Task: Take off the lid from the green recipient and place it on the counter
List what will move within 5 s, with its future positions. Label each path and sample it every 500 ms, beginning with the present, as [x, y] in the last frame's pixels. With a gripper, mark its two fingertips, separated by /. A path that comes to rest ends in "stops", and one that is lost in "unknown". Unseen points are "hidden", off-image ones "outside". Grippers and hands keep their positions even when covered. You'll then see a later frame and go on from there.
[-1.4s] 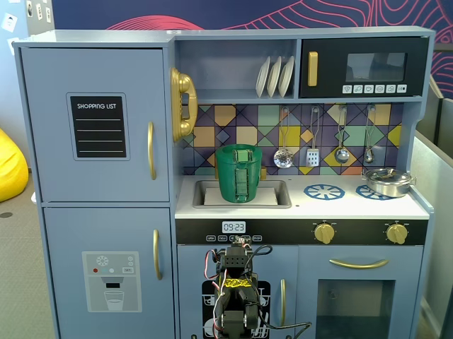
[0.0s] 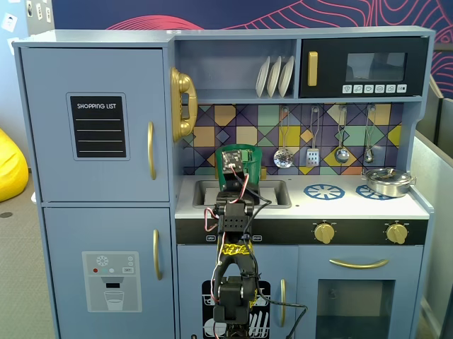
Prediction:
green plastic lid: [239, 154] [239, 154] [239, 154] [239, 154] [239, 154] [239, 154] [240, 146] [277, 145] [316, 170] [324, 192] [323, 198]
black robot gripper: [236, 183]/[243, 183] [218, 167]/[248, 167] [219, 160]/[251, 156] [221, 158]/[251, 155] [223, 156]/[251, 154] [229, 155]/[249, 154] [234, 149]/[248, 149] [268, 149]/[281, 150] [303, 172]/[316, 174] [311, 192]/[323, 195] [307, 196]/[324, 200]

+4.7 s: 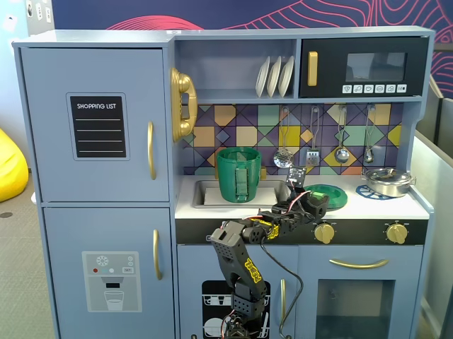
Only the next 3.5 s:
black robot gripper: [310, 196]/[323, 200] [306, 196]/[324, 200] [291, 205]/[305, 208] [276, 214]/[285, 216] [260, 222]/[265, 224] [245, 259]/[249, 260] [238, 265]/[242, 265] [239, 264]/[243, 264]

